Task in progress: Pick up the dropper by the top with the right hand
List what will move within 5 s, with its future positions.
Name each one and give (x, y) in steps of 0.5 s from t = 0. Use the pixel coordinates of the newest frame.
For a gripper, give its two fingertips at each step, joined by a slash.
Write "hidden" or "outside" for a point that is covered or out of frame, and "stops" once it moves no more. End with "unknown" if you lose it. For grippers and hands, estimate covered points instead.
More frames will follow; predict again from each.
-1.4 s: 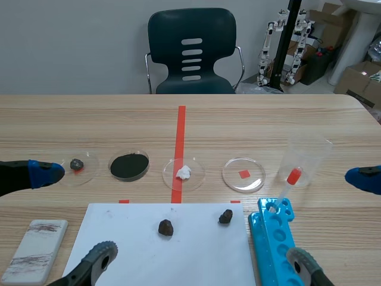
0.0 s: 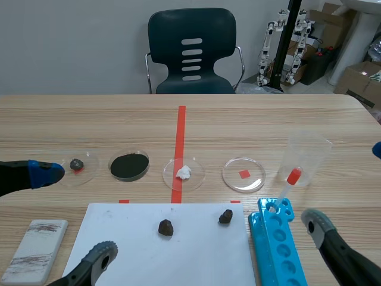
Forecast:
clear dropper with red top: (284, 191) (284, 191) (284, 191) (284, 191) (284, 191) (284, 191) (285, 191) (285, 191) (285, 191) (286, 190) (293, 177)
robot's right gripper: (317, 218)/outside (364, 186)/outside (289, 179)/(340, 148) (273, 181)/(308, 160) (276, 194)/(303, 178) (278, 189)/(306, 173) (288, 184)/(300, 177) (291, 182)/(297, 179) (292, 181)/(295, 180) (293, 185)/(296, 183) (319, 154)/(323, 152)

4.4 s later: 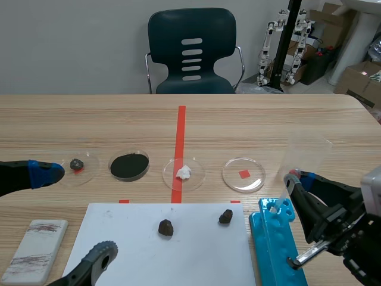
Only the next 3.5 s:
clear dropper with red top: (285, 192) (292, 180) (297, 172) (292, 184) (287, 196) (285, 203) stops
robot's right gripper: (291, 184)/(294, 182) (312, 161)/(316, 159) (307, 156)/(311, 153) (290, 185)/(295, 181) stops

